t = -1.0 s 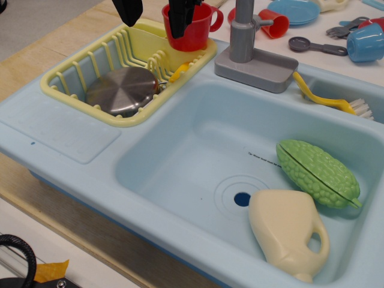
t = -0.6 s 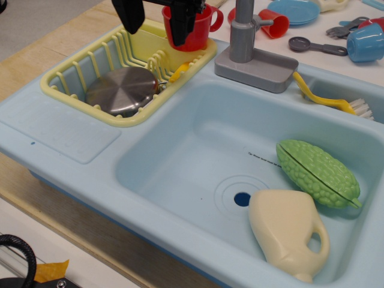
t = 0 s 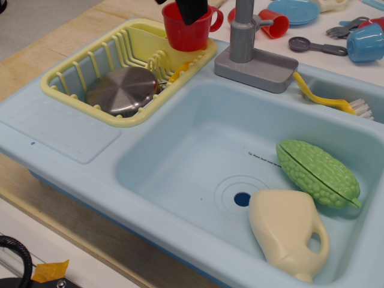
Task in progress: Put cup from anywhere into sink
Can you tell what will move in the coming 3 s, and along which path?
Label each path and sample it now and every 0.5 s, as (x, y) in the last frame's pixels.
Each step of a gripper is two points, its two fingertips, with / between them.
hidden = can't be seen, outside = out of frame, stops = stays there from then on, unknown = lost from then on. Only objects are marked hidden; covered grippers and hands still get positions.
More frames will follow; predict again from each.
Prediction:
red cup with handle: (189, 26) (189, 26) (189, 26) (184, 27) (179, 25) (214, 98) (230, 160)
black robot gripper: (160, 4)/(190, 24) (178, 14)/(203, 32) (179, 27)/(202, 45) (190, 35)/(201, 43) (196, 38)/(205, 42) (237, 106)/(247, 110) (244, 137)/(264, 138)

